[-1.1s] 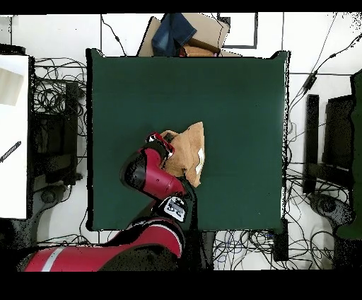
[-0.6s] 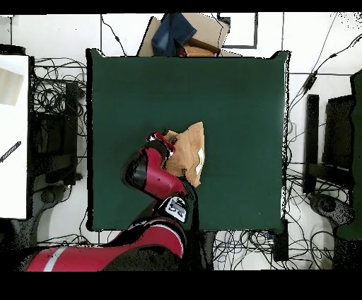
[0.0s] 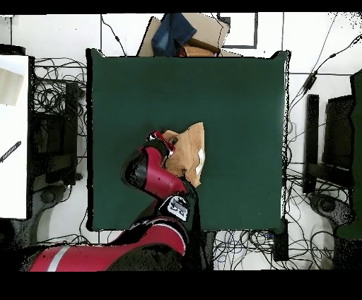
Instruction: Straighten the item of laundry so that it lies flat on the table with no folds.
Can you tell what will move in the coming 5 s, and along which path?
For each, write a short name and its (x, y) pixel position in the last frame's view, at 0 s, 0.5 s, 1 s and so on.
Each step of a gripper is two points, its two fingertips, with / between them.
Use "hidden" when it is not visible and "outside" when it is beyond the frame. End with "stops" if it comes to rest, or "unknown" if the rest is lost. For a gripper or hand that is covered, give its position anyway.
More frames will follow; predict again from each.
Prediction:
tan towel: (180, 155) (180, 155) (180, 155) (180, 155) (181, 154) (181, 153) (176, 153) (172, 152) (174, 151) (177, 151) (178, 152)
gripper: (168, 129)/(175, 136) (162, 129)/(170, 137) (156, 134)/(163, 140) (159, 137)/(160, 137) (161, 137)/(161, 137) (161, 135)/(161, 135) (157, 134)/(157, 134) (149, 138)/(149, 138) (159, 132)/(159, 132) (167, 132)/(167, 132) (168, 135)/(168, 135)

